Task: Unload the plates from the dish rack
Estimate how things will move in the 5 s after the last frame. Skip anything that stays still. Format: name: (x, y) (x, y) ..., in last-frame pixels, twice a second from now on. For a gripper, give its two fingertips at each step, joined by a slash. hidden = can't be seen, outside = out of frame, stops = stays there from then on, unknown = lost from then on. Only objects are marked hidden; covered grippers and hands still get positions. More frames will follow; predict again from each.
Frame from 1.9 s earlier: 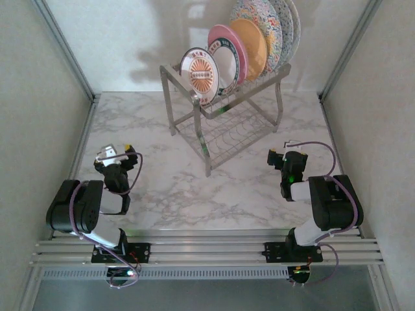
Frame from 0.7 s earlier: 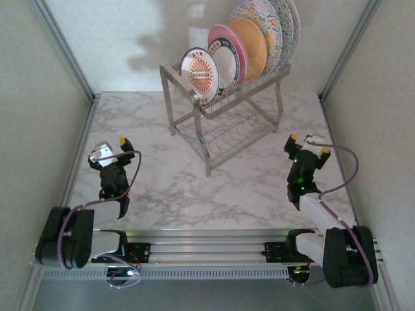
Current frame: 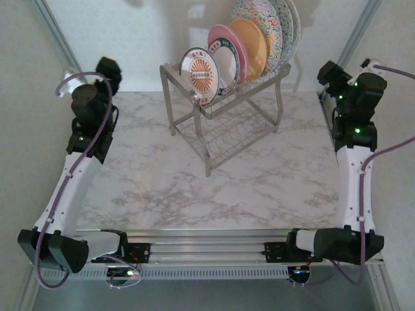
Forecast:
white plaid plate: (276, 28) (276, 28) (276, 28) (276, 28) (276, 28) (277, 26) (281, 21) (289, 15) (305, 9) (320, 4) (305, 2)
robot's left gripper: (94, 82)/(106, 60) (144, 81)/(165, 73) (146, 70)/(166, 68) (149, 66)/(169, 65) (149, 62)/(168, 61) (150, 62)/(170, 62) (151, 62)/(170, 61) (151, 62)/(170, 61) (157, 62)/(174, 62) (182, 59)/(196, 54) (222, 43)/(229, 33)
robot's right gripper: (331, 65)/(352, 80) (294, 68)/(311, 65) (295, 54)/(306, 50) (290, 50)/(298, 47) (287, 47)/(292, 46) (287, 46)/(289, 45) (289, 43)/(290, 42) (297, 32)/(299, 31) (323, 18)/(324, 18) (357, 1)/(359, 1) (319, 10)/(320, 10)

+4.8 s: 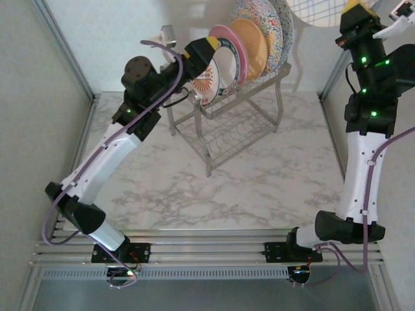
white plaid plate: (329, 0) (270, 6) (227, 6) (196, 3) (131, 41) (116, 94) (123, 125) (128, 127) (133, 121) (136, 119) (138, 120)
robot's left gripper: (208, 49)/(217, 41) (228, 37)/(233, 27) (228, 32)/(228, 31) (185, 25)/(186, 25) (116, 58)/(116, 57) (117, 122)/(117, 121) (127, 145)/(127, 144) (132, 141)/(132, 140) (135, 134)/(135, 133) (136, 134)/(136, 128) (136, 140)/(137, 127)
robot's right gripper: (351, 1)/(352, 1) (283, 20)/(284, 21) (271, 26)/(271, 27) (231, 41)/(247, 42) (167, 106)/(192, 78) (148, 125)/(171, 95) (153, 127)/(176, 99) (157, 125)/(180, 100) (159, 122)/(183, 98) (160, 119)/(185, 95) (163, 118)/(188, 94)

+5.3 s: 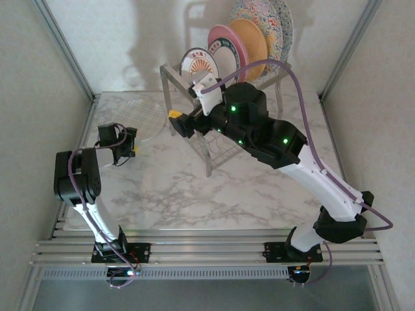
blue speckled plate: (268, 32) (268, 32) (268, 32) (268, 32) (268, 32) (268, 32) (268, 32) (268, 30) (270, 29) (283, 19) (299, 9)
robot's left gripper: (136, 146)/(137, 133) (133, 137)/(135, 122) (121, 89)/(123, 76) (142, 59)/(148, 54) (155, 54)/(161, 50) (159, 55)/(166, 51) (160, 54)/(166, 50) (160, 54)/(167, 50) (161, 54)/(167, 51) (162, 53)/(168, 50) (168, 54)/(173, 51)
robot's right gripper: (173, 111)/(199, 88) (238, 62)/(273, 50) (296, 35)/(322, 36) (292, 38)/(306, 36) (288, 38)/(297, 37) (282, 39)/(290, 38) (276, 40)/(280, 39) (277, 37)/(280, 37) (280, 34)/(282, 33) (294, 21)/(297, 20) (312, 9)/(314, 9)

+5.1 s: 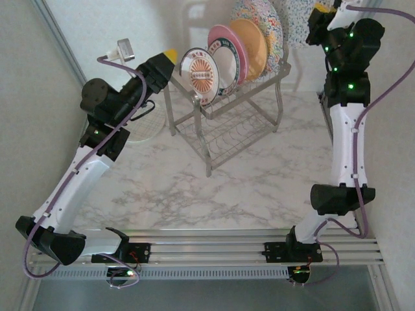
blue speckled plate: (302, 6) (323, 10) (305, 19) (266, 25) (246, 21) (236, 13) (197, 29) (151, 52) (116, 74) (122, 91) (128, 109)
robot's left gripper: (171, 55)/(176, 52) (198, 56)/(203, 54) (227, 59)/(232, 57) (234, 56)/(237, 52) (231, 46)/(231, 46) (223, 42)/(223, 42) (185, 30)/(185, 30) (136, 54)/(135, 54) (119, 107)/(119, 106) (123, 134)/(123, 134) (132, 140)/(132, 139)
robot's right gripper: (316, 6)/(319, 6) (341, 7)/(344, 7) (331, 23)/(333, 23) (291, 28)/(292, 28) (274, 21)/(275, 21) (262, 17)/(270, 19) (264, 22)/(277, 21) (187, 59)/(203, 51) (164, 107)/(188, 87) (171, 122)/(193, 103) (171, 122)/(193, 102)

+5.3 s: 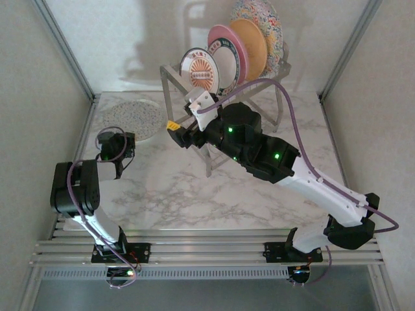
robot's left gripper: (134, 136)/(134, 135) (136, 132)/(136, 131) (138, 132)/(138, 132) (137, 130)/(137, 127) (137, 137)/(138, 126) (136, 141)/(138, 128) (131, 141)/(134, 126) (135, 107)/(139, 92) (144, 72)/(149, 64) (148, 63)/(153, 57) (150, 58)/(155, 53)
robot's right gripper: (171, 122)/(193, 101) (168, 123)/(191, 102) (168, 123)/(190, 102) (167, 124)/(190, 103) (167, 125)/(190, 103) (167, 125)/(190, 103) (176, 116)/(200, 96) (296, 39)/(326, 43) (279, 33)/(298, 32) (275, 32)/(287, 31) (269, 33)/(276, 32)

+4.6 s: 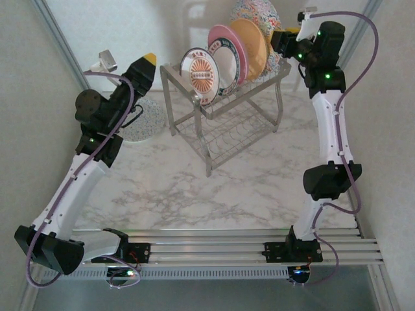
multicolored squiggle plate: (256, 37) (256, 37) (259, 34) (261, 30) (283, 16) (303, 10) (295, 12) (262, 22) (235, 30) (222, 21) (203, 9)
robot's left gripper: (149, 61)/(154, 56) (150, 58)/(155, 53) (150, 58)/(155, 53) (151, 58)/(155, 53) (153, 57)/(157, 53) (170, 59)/(175, 56) (196, 56)/(201, 52) (211, 55)/(213, 50) (214, 55)/(214, 54) (211, 49)/(211, 48) (160, 32)/(160, 31)
robot's right gripper: (274, 32)/(286, 31) (269, 33)/(275, 32) (269, 32)/(271, 31) (271, 29)/(273, 28) (297, 11)/(299, 11) (321, 8)/(324, 8) (318, 13)/(319, 14) (276, 24)/(276, 26) (262, 28)/(263, 29) (256, 26)/(261, 33) (234, 48)/(249, 44)

